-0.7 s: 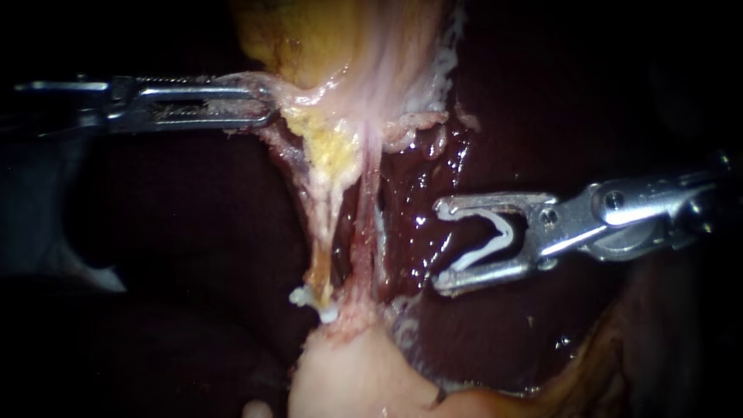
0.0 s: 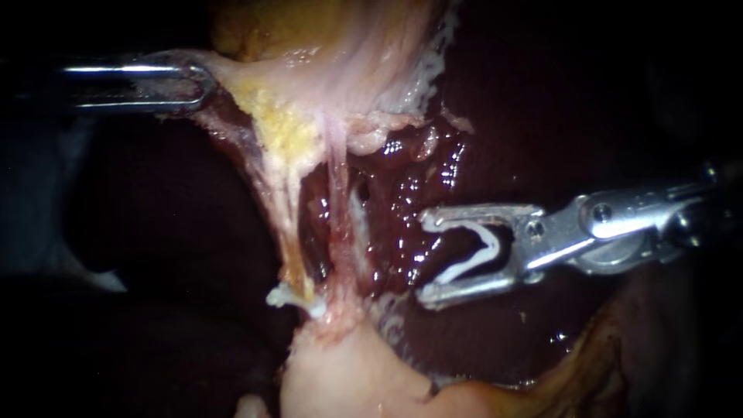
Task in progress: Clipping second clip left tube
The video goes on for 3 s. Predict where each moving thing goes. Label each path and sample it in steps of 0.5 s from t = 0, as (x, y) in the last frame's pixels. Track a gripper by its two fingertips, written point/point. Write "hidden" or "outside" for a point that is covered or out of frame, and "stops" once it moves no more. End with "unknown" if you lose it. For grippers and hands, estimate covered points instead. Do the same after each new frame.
white surgical clip: (467, 250) (381, 282) (343, 291) (305, 300) (278, 317) (269, 345) (258, 330)
white surgical clip: (297, 302) (300, 302) (295, 303) (291, 305) (281, 315) (265, 338) (262, 329)
right gripper: (423, 218)/(420, 298) (341, 255)/(334, 329) (305, 264)/(300, 336) (269, 273)/(265, 343) (242, 292)/(238, 357) (229, 324)/(225, 383) (222, 324)/(218, 341)

